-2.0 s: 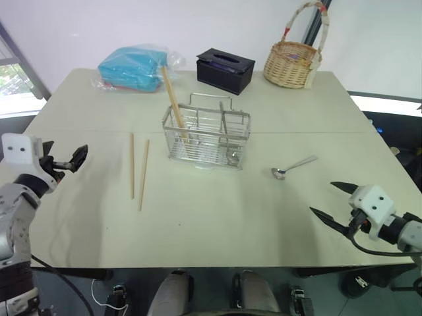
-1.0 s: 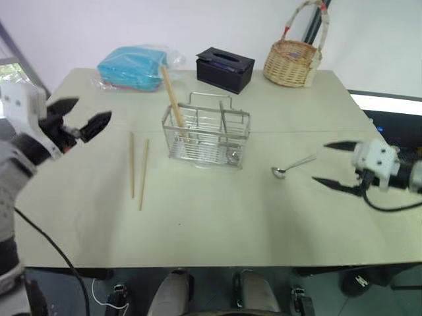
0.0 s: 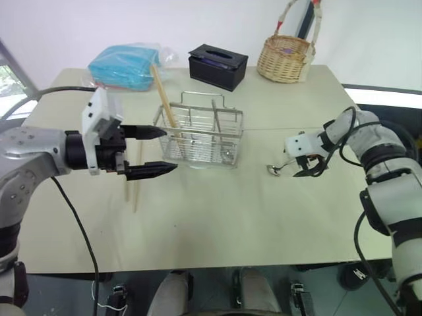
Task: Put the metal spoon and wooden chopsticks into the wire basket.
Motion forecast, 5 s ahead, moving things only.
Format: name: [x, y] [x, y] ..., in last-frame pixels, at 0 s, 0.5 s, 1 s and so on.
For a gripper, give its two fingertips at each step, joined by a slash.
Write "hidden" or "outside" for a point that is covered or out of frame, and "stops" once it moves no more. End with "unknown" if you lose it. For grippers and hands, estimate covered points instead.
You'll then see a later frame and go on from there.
metal spoon: [288, 164] [288, 164] [288, 164] [285, 164] [281, 162] [272, 162] [258, 111] [235, 64] [224, 126] stops
left gripper: [167, 133]/[178, 165] [164, 122]/[177, 154] [162, 110]/[177, 142] [162, 106]/[177, 137] [163, 107]/[178, 139] [159, 103]/[175, 134] [153, 92]/[169, 123] [155, 86]/[171, 116] [150, 82]/[167, 113] [65, 80]/[90, 80] [100, 134]/[126, 135]
right gripper: [288, 154]/[293, 176] [284, 156]/[289, 172] [284, 158]/[288, 167] [284, 162]/[283, 168] [279, 160]/[278, 165] [268, 160]/[267, 163] [254, 115]/[253, 119] [234, 59]/[229, 65] [231, 85]/[220, 97] [253, 103]/[251, 130] [242, 141]/[238, 167]

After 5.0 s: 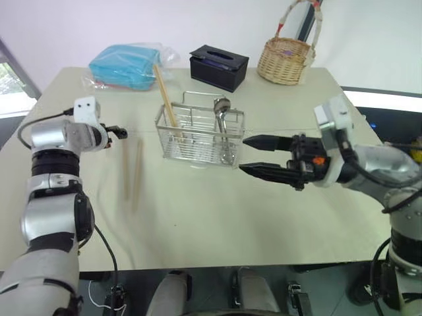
wooden chopstick: [126, 167] [130, 164] [131, 163] [125, 164] [117, 153] [117, 30] [189, 53] [191, 93] stops
left gripper: [100, 134]/[126, 135] [111, 137]/[135, 138] [121, 142]/[140, 143] [129, 143]/[133, 144] [115, 133]/[119, 133] outside [189, 32]/[195, 33] [182, 57]/[206, 61] [164, 83]/[194, 88] [147, 119]/[175, 122] [134, 148]/[160, 149]
right gripper: [242, 141]/[238, 167] [244, 136]/[238, 159] [246, 132]/[240, 153] [247, 125]/[240, 146] [249, 126]/[241, 147] [259, 132]/[250, 150] [270, 131]/[258, 147] [274, 124]/[261, 140] [269, 128]/[258, 144] [264, 133]/[253, 148] [260, 136]/[250, 153]

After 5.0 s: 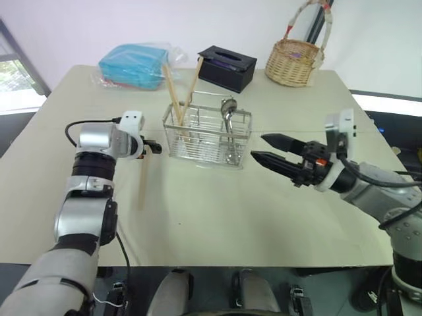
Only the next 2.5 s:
wooden chopstick: [143, 173] [142, 172] [123, 142] [143, 127] [162, 112] [176, 100]
left gripper: [134, 148]/[160, 149] [147, 146]/[152, 147] [120, 116]/[125, 116] [135, 92]/[148, 90] [151, 67]/[172, 64] [160, 43]/[185, 36]
right gripper: [260, 136]/[250, 153] [260, 137]/[249, 154] [261, 137]/[251, 154] [265, 135]/[254, 151] [268, 133]/[257, 148] [270, 131]/[258, 146]

